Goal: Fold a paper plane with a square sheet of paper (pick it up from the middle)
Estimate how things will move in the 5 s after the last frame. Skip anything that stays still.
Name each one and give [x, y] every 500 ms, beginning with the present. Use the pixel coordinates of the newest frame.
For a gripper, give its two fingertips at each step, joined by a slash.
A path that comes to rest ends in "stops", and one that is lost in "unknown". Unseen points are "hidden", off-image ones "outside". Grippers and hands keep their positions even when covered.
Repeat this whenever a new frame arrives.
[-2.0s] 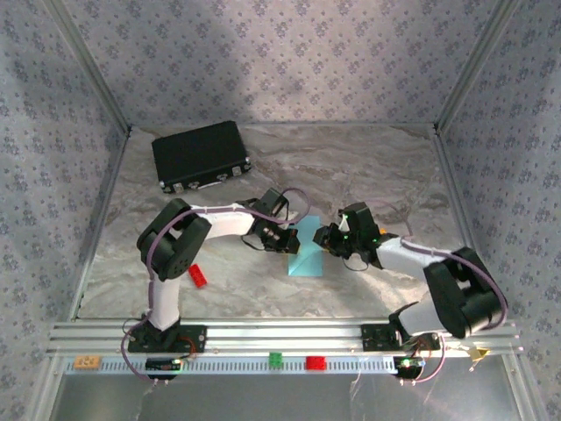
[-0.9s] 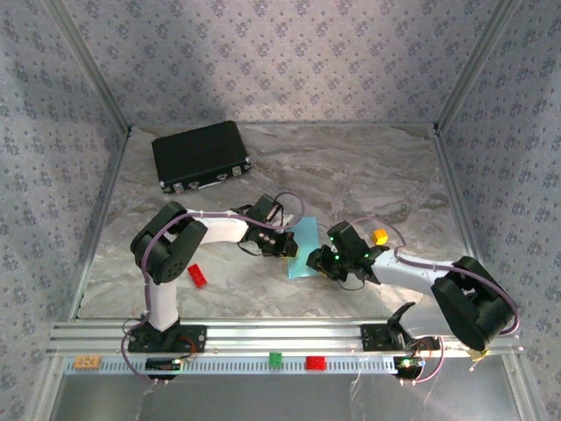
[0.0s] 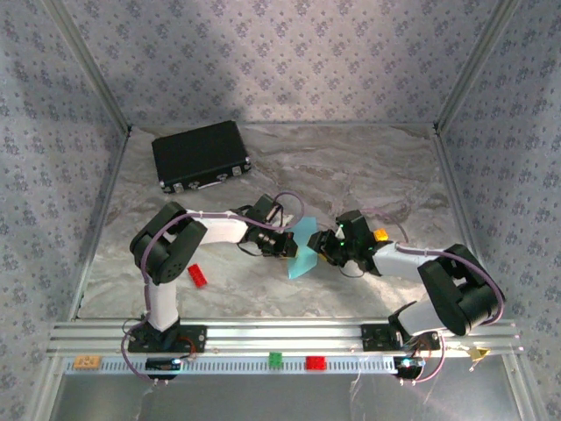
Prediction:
light blue paper: [303, 246] [303, 247] [303, 249] [302, 249] [310, 242] [332, 237] [340, 240] [325, 244] [310, 247] [304, 248] [304, 248]
robot's left gripper: [296, 256]/[296, 256] [296, 257]/[296, 257] [295, 257]/[296, 257] [295, 257]/[296, 257] [288, 244]/[294, 244] [269, 229]/[277, 230] [245, 225]/[255, 225] [216, 221]/[228, 219] [220, 228]/[233, 226] [269, 240]/[280, 239] [281, 248]/[291, 247]
robot's right gripper: [309, 244]/[316, 251] [311, 245]/[317, 251] [311, 242]/[316, 247] [312, 243]/[314, 245] [319, 236]/[319, 236] [338, 230]/[338, 230] [342, 228]/[342, 228] [314, 236]/[315, 236] [287, 241]/[298, 241] [322, 245]/[325, 246] [314, 249]/[315, 249]

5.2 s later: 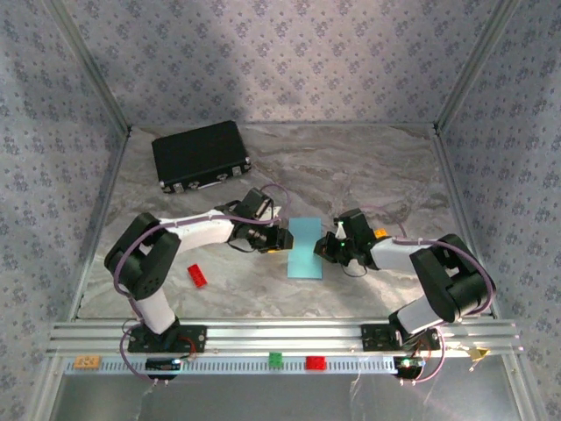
light blue paper: [304, 248] [304, 248] [304, 248] [304, 248] [306, 248] [296, 247] [292, 247] stops
robot's left gripper: [282, 249]/[292, 248] [284, 252]/[292, 250] [286, 253]/[291, 251] [289, 252]/[293, 251] [291, 250]/[292, 250] [282, 249]/[282, 249] [278, 249]/[278, 249] stops
robot's right gripper: [315, 250]/[316, 251] [315, 250]/[316, 251] [316, 250]/[316, 251] [316, 250]/[316, 251] [315, 250]/[316, 251] [304, 246]/[316, 250] [281, 264]/[294, 254] [273, 280]/[283, 264] [278, 274]/[286, 262] [281, 272]/[286, 264] [282, 270]/[285, 266]

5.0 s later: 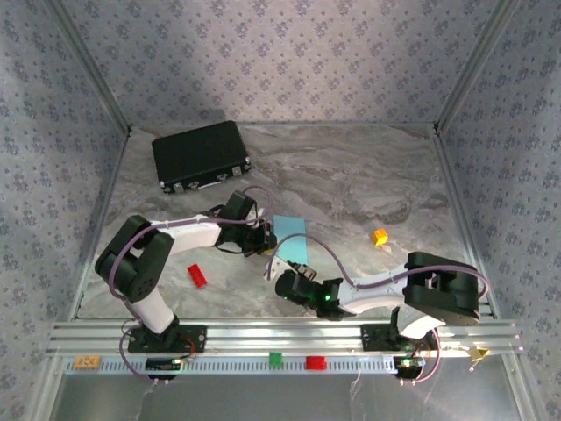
light blue paper: [290, 244] [289, 244] [287, 245] [285, 249] [282, 256] stops
robot's left gripper: [278, 248]/[278, 248] [276, 249]/[278, 247] [262, 239]/[269, 236] [261, 238]/[265, 236] [272, 236]/[275, 235] [280, 243]/[281, 242] stops
robot's right gripper: [282, 270]/[285, 266] [283, 268]/[283, 268] [281, 268]/[281, 268] [277, 266]/[277, 266] [275, 273]/[275, 273] [276, 275]/[276, 275] [279, 270]/[280, 270] [285, 269]/[285, 269] [290, 268]/[290, 268] stops

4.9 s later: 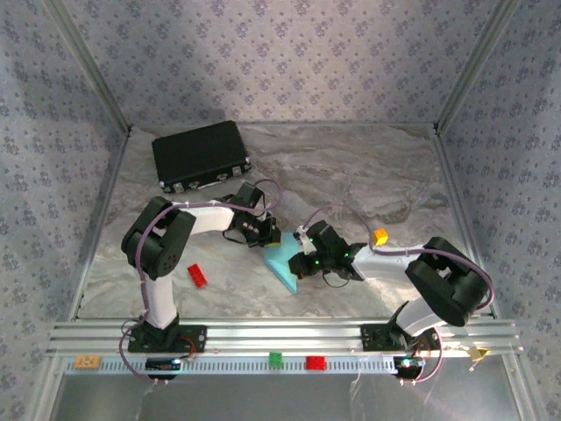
robot's left gripper: [280, 243]/[280, 243] [280, 243]/[280, 243] [279, 243]/[280, 243] [279, 243]/[280, 242] [276, 229]/[280, 228] [280, 251]/[280, 251] [281, 253]/[281, 253] [283, 257]/[283, 257] [280, 261]/[280, 261] stops
robot's right gripper: [290, 266]/[290, 266] [290, 267]/[291, 266] [291, 268]/[291, 268] [291, 268]/[291, 268] [292, 263]/[292, 263] [293, 262]/[293, 262] [293, 262]/[293, 262] [293, 261]/[293, 261] [293, 261]/[293, 261] [289, 254]/[298, 252] [281, 268]/[282, 268]

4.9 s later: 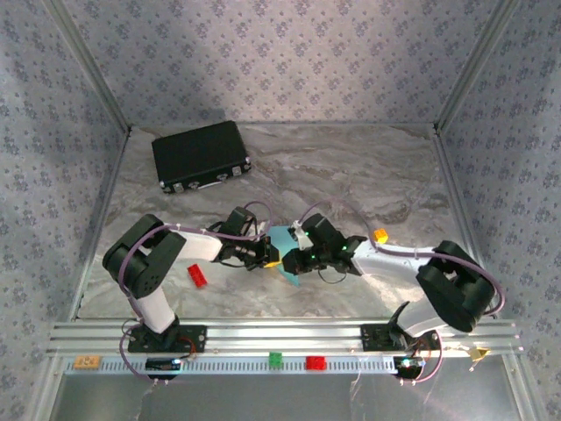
robot's left gripper: [280, 262]/[280, 262] [280, 261]/[280, 261] [280, 261]/[280, 261] [281, 261]/[281, 261] [281, 261]/[281, 261] [281, 261]/[281, 261] [281, 261]/[281, 261] [279, 258]/[279, 258] [283, 267]/[283, 267] [277, 260]/[277, 260] [269, 252]/[269, 252]
robot's right gripper: [283, 265]/[284, 265] [277, 271]/[278, 271] [282, 276]/[282, 276] [286, 279]/[287, 279] [293, 284]/[295, 284] [294, 268]/[295, 268] [287, 270]/[288, 270] [290, 274]/[290, 274] stops

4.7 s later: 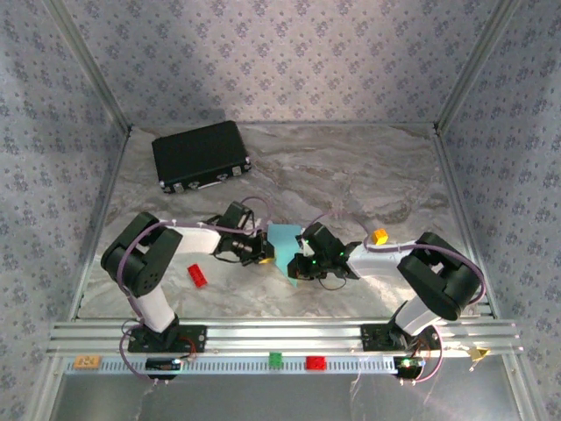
robot's right gripper: [290, 273]/[290, 273] [292, 271]/[292, 271] [293, 271]/[293, 271] [294, 271]/[295, 271] [281, 265]/[281, 265] [289, 274]/[290, 274] [300, 285]/[301, 285] [295, 271]/[296, 271] stops

